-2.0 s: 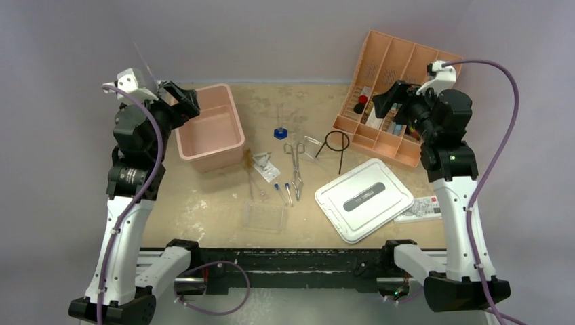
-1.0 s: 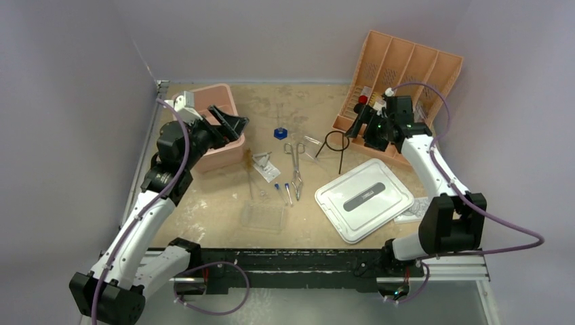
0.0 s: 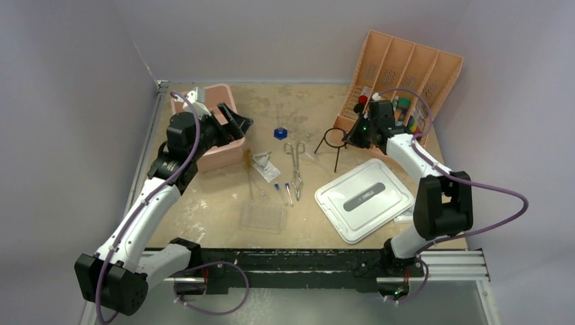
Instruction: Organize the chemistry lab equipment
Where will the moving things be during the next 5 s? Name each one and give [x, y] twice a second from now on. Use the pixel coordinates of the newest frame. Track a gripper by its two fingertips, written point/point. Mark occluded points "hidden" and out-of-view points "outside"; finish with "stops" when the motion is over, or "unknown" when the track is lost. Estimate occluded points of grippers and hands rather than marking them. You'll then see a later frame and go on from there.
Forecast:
black wire tripod stand: [333, 144] [335, 130] [324, 126] [309, 128] [302, 132] [284, 126] [242, 106] [213, 100] [221, 102] stops
pink plastic bin: [209, 127] [209, 127] [209, 127] [209, 127] [209, 127] [209, 127] [209, 127] [210, 127] [212, 123] [215, 115] [216, 114]
small clear glass beaker: [311, 150] [317, 145] [323, 147] [328, 156] stops
robot's left gripper: [231, 127]/[251, 120] [234, 126]/[253, 119] [250, 118]/[266, 110] [281, 125]/[294, 120] [293, 128]/[296, 127] [288, 131]/[290, 131] [228, 87]/[229, 86] [204, 96]/[205, 95] [216, 98]/[216, 97] [219, 91]/[220, 90] [216, 96]/[217, 93]
robot's right gripper: [344, 140]/[344, 140] [348, 124]/[348, 124] [337, 119]/[337, 119] [319, 121]/[319, 121] [308, 127]/[308, 127] [300, 122]/[313, 119] [309, 90]/[326, 91] stops

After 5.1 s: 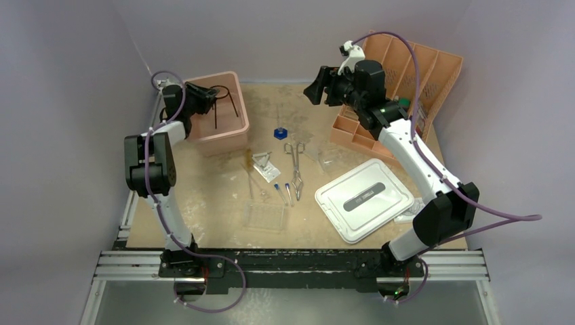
robot's left gripper: [215, 98]/[217, 91] [203, 107]/[212, 91] [200, 114]/[214, 100] [206, 104]/[219, 93] [216, 106]/[228, 96] [209, 108]/[224, 97] [204, 101]/[215, 93] [203, 104]/[212, 98] [205, 106]/[209, 104] [208, 103]/[210, 101] [203, 104]/[214, 97]
robot's right gripper: [305, 91]/[323, 89] [306, 90]/[324, 89] [306, 93]/[324, 92] [309, 93]/[328, 92] [310, 94]/[329, 94] [311, 94]/[329, 93] [310, 94]/[329, 94] [310, 95]/[329, 95] [310, 95]/[329, 95] [310, 98]/[328, 98] [318, 133]/[337, 134]

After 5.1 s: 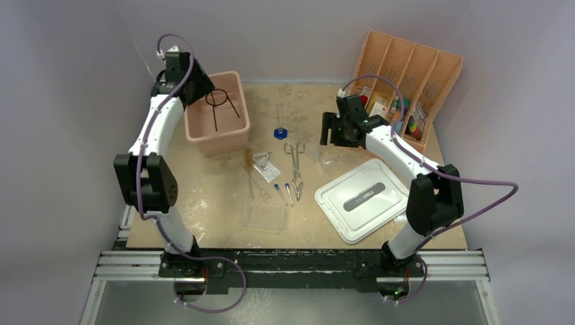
robot's left gripper: [200, 95]/[213, 86] [228, 95]/[243, 89] [249, 107]/[262, 103] [257, 110]/[271, 107] [256, 109]/[271, 106] [256, 109]/[270, 106] [258, 108]/[273, 106] [265, 112]/[280, 111] [312, 142]/[327, 145] [324, 151]/[333, 152] [327, 154]/[329, 154]
robot's right gripper: [322, 142]/[341, 143] [328, 154]/[344, 157] [324, 155]/[330, 156] [325, 152]/[326, 152] [329, 154]/[329, 153] [323, 154]/[334, 152] [327, 151]/[347, 149] [330, 150]/[350, 151] [354, 139]/[371, 149] [360, 148]/[375, 160] [360, 149]/[375, 161]

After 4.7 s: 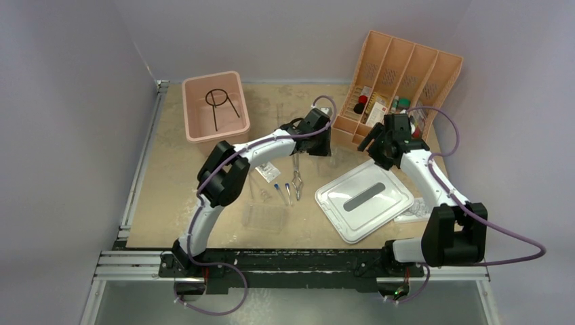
small clear glass beaker: [331, 158] [324, 155] [292, 108] [231, 107] [214, 123] [218, 128] [228, 127] stops
robot's left gripper: [326, 154]/[330, 154] [326, 153]/[328, 153] [300, 106]/[301, 106] [221, 102]/[223, 101] [211, 124]/[213, 124] [219, 132]/[221, 131] [227, 134]/[232, 133] [220, 127]/[232, 123] [218, 109]/[238, 104] [233, 162]/[246, 160] [243, 177]/[253, 174]
robot's right gripper: [359, 149]/[375, 161] [360, 149]/[376, 161] [360, 141]/[375, 152] [358, 131]/[374, 142] [357, 122]/[372, 132] [356, 123]/[371, 133] [356, 123]/[371, 133] [355, 123]/[370, 133] [346, 121]/[362, 129] [323, 135]/[340, 139] [323, 140]/[340, 145]

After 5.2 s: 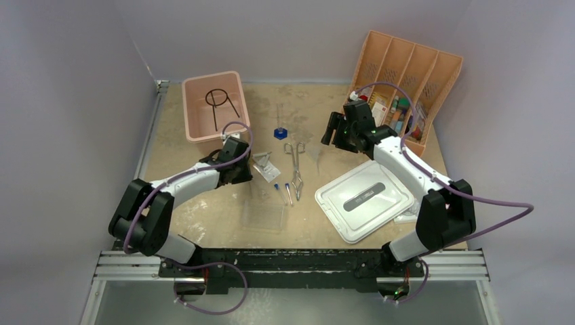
brown test tube brush: [249, 171] [251, 171] [252, 164] [250, 139] [247, 106] hidden [201, 111] [201, 115] [206, 112] stops
robot's left gripper: [245, 177]/[250, 176] [248, 178]/[252, 177] [251, 175]/[252, 175] [254, 155]/[255, 155] [230, 104]/[231, 104] [201, 108]/[202, 108] [201, 118]/[202, 118] [197, 119]/[202, 119] [194, 98]/[206, 95] [204, 105]/[221, 97] [203, 106]/[218, 96]
robot's right gripper: [323, 140]/[340, 145] [322, 144]/[339, 148] [324, 143]/[341, 148] [328, 133]/[346, 138] [321, 121]/[339, 125] [323, 122]/[341, 124] [322, 123]/[340, 125] [316, 122]/[334, 124] [313, 123]/[331, 124] [288, 152]/[306, 147] [286, 174]/[301, 170]

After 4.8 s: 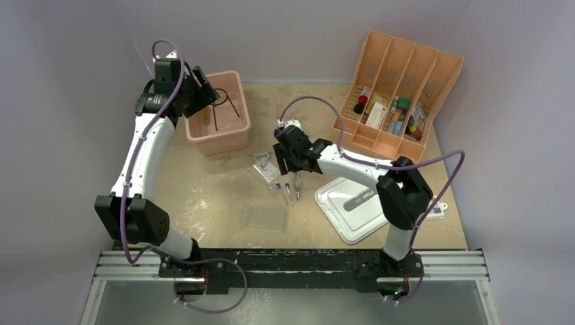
metal crucible tongs: [296, 169] [296, 169] [296, 169] [296, 169] [298, 170] [302, 172] [304, 159] [304, 146] [301, 136] [298, 125] [244, 99]
robot's left gripper: [203, 105]/[218, 96] [204, 106]/[220, 96] [208, 110]/[224, 100] [214, 119]/[230, 110] [216, 118]/[233, 111] [237, 139]/[253, 131] [275, 150]/[290, 145] [290, 140]/[300, 137] [301, 133]/[305, 131] [300, 123]/[302, 123] [247, 94]/[248, 94]
robot's right gripper: [284, 168]/[301, 162] [287, 177]/[300, 174] [292, 180]/[301, 178] [289, 176]/[302, 174] [296, 172]/[300, 172] [302, 179]/[306, 178] [301, 166]/[304, 166] [302, 155]/[306, 154] [301, 146]/[305, 145] [292, 135]/[306, 132] [290, 123]/[308, 119]

